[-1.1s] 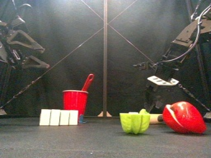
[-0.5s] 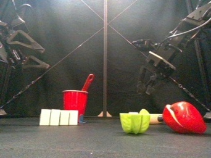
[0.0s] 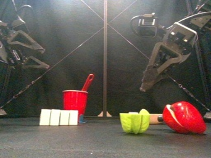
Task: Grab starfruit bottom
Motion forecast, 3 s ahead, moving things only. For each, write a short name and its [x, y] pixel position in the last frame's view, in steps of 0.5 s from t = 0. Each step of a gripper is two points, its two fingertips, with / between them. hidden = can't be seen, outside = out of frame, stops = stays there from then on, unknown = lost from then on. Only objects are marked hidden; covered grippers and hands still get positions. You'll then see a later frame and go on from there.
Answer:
right gripper: [142, 91]/[145, 90] [137, 94]/[132, 95] [140, 106]/[128, 107] [134, 123]/[123, 119] [135, 132]/[125, 123] [134, 131]/[125, 123] [134, 130]/[126, 123]

